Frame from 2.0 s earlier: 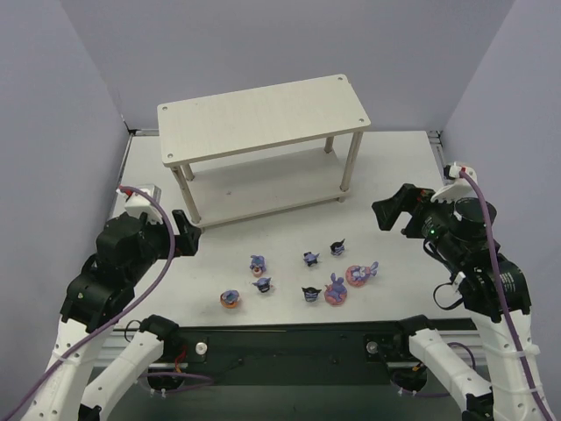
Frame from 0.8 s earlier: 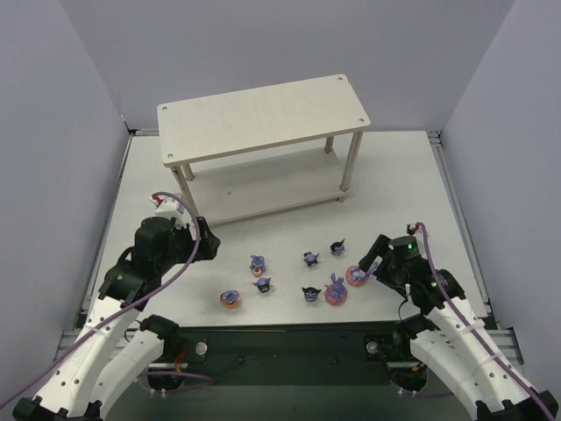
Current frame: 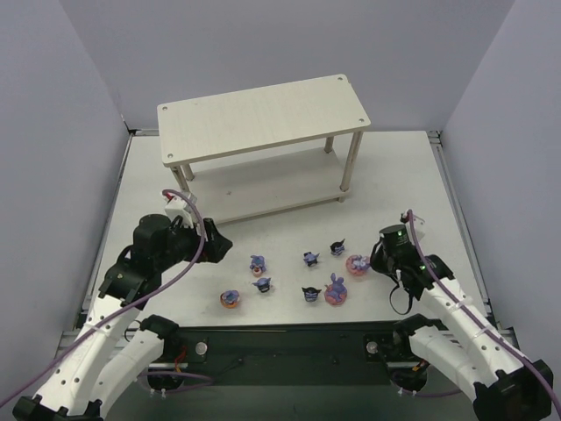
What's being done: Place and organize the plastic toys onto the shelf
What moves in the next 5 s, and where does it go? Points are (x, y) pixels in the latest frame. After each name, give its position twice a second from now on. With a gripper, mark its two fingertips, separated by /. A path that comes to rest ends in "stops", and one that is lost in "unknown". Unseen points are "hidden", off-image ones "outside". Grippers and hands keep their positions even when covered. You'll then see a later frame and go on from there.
upright purple bunny on pink base: (360, 264) (333, 254) (310, 271) (304, 275) (304, 274) (304, 273) (289, 263) (264, 248) (239, 232) (224, 214) (230, 217)
robot's left gripper: (205, 241)/(232, 243) (254, 232)/(268, 250) (292, 254)/(306, 279) (293, 256)/(312, 279) (296, 257)/(313, 276) (305, 263)/(314, 273) (293, 259)/(304, 268) (264, 242)/(278, 246) (230, 222)/(244, 222) (216, 209)/(231, 208) (221, 212)/(235, 211)
robot's right gripper: (373, 260)/(374, 261) (347, 245)/(349, 245) (315, 264)/(316, 264) (312, 265)/(313, 264) (311, 264)/(312, 264) (310, 262)/(311, 261) (305, 260)/(323, 255) (319, 253)/(341, 249) (327, 252)/(349, 249) (331, 252)/(354, 249) (331, 252)/(354, 250)

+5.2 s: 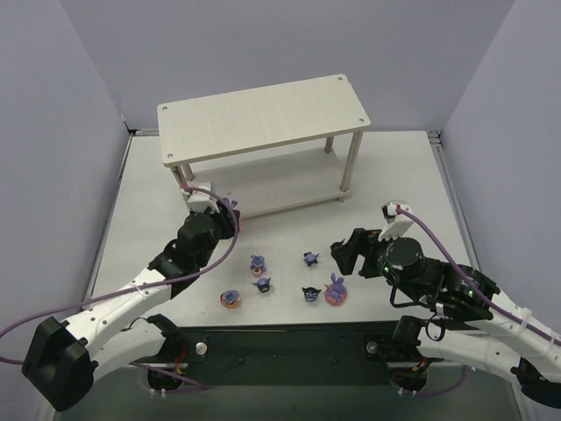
upright purple bunny on pink base: (231, 218) (235, 214) (236, 202) (234, 199) stops
robot's left gripper: (224, 212)/(238, 211) (232, 210)/(245, 209) (231, 197)/(243, 193) (227, 192)/(238, 188) (224, 194)/(239, 189) (221, 194)/(242, 188) (227, 213)/(250, 209) (181, 230)/(203, 224) (148, 246)/(173, 238) (145, 252)/(171, 245) (145, 252)/(171, 245)
robot's right gripper: (331, 253)/(354, 250) (332, 253)/(355, 250) (332, 254)/(355, 252) (329, 256)/(353, 253) (328, 257)/(352, 255) (327, 258)/(351, 256) (325, 261)/(349, 258) (284, 289)/(310, 273) (233, 309)/(256, 290) (218, 308)/(243, 291) (216, 302)/(242, 288)

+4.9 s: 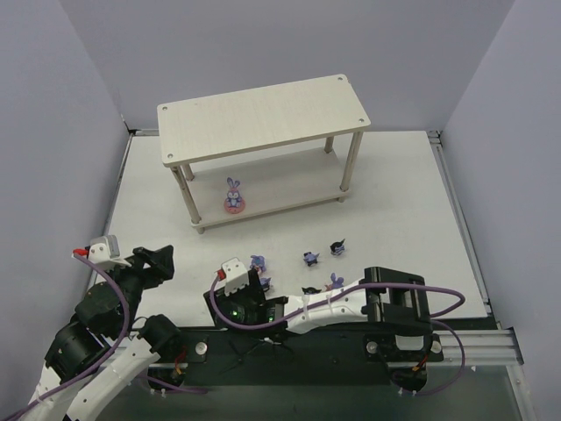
robot's right gripper: (215, 302)/(241, 288) (220, 303)/(245, 291) (222, 303)/(241, 294) (225, 300)/(239, 293) (225, 263)/(240, 256) (248, 228)/(263, 222) (254, 218)/(268, 213) (254, 210)/(267, 205) (255, 203)/(268, 198) (254, 199)/(267, 195) (251, 198)/(269, 193)

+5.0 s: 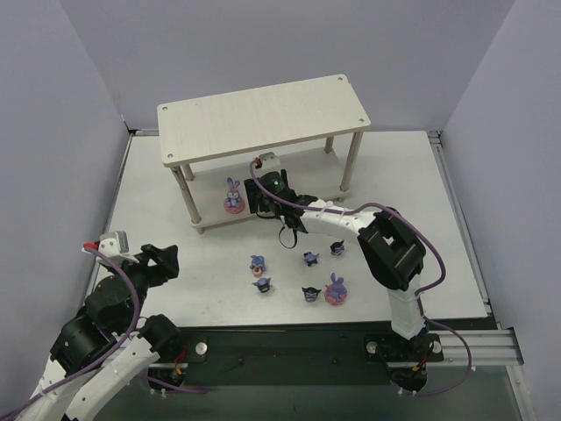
robot's right gripper: (251, 198)/(269, 193) (248, 204)/(275, 194) (246, 201)/(274, 190) (237, 250)/(267, 237) (243, 266)/(270, 260) (246, 265)/(265, 262) (250, 259)/(260, 258) (254, 251)/(264, 250) (275, 215)/(285, 213) (284, 192)/(293, 190) (284, 191)/(293, 188)

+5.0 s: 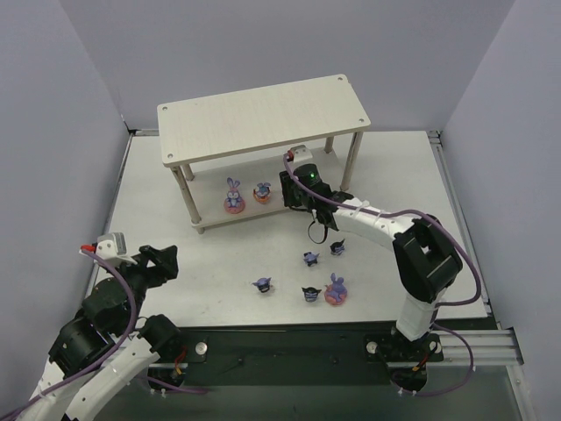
purple bunny on pink donut: (336, 290) (336, 290) (336, 290) (336, 290) (336, 290) (336, 290) (336, 290) (336, 290) (338, 286) (342, 273) (336, 218)
robot's left gripper: (149, 252)/(175, 246) (149, 252)/(176, 246) (149, 252)/(176, 246) (149, 252)/(176, 246) (149, 252)/(176, 246) (150, 253)/(177, 246) (155, 253)/(181, 247) (167, 250)/(194, 248) stops
robot's right gripper: (284, 191)/(293, 188) (284, 188)/(293, 186) (284, 186)/(292, 183) (279, 186)/(299, 178) (288, 187)/(311, 180) (313, 229)/(338, 225) (332, 253)/(356, 251) (326, 279)/(341, 273) (333, 280)/(335, 280) (342, 262)/(343, 262) (340, 207)/(341, 208)

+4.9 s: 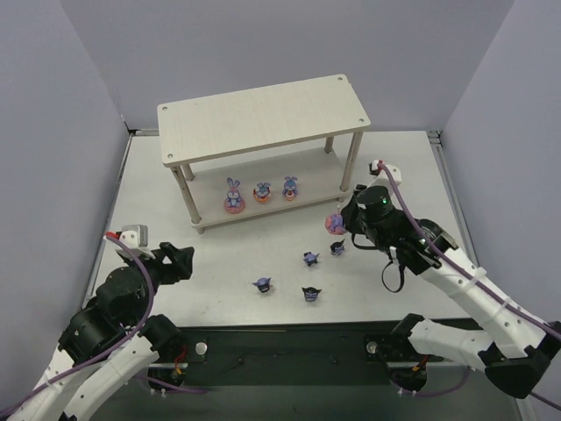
purple bunny on pink donut: (338, 223) (327, 202) hidden hidden hidden hidden hidden hidden (322, 183) stops
robot's right gripper: (343, 212)/(344, 213) (334, 195)/(334, 196) (327, 178)/(328, 178) (326, 181)/(327, 182) (323, 178)/(324, 179) (320, 171)/(328, 182) (318, 169)/(333, 187) (320, 193)/(342, 205) (315, 245)/(339, 246) (324, 254)/(348, 252) (328, 255)/(350, 254)

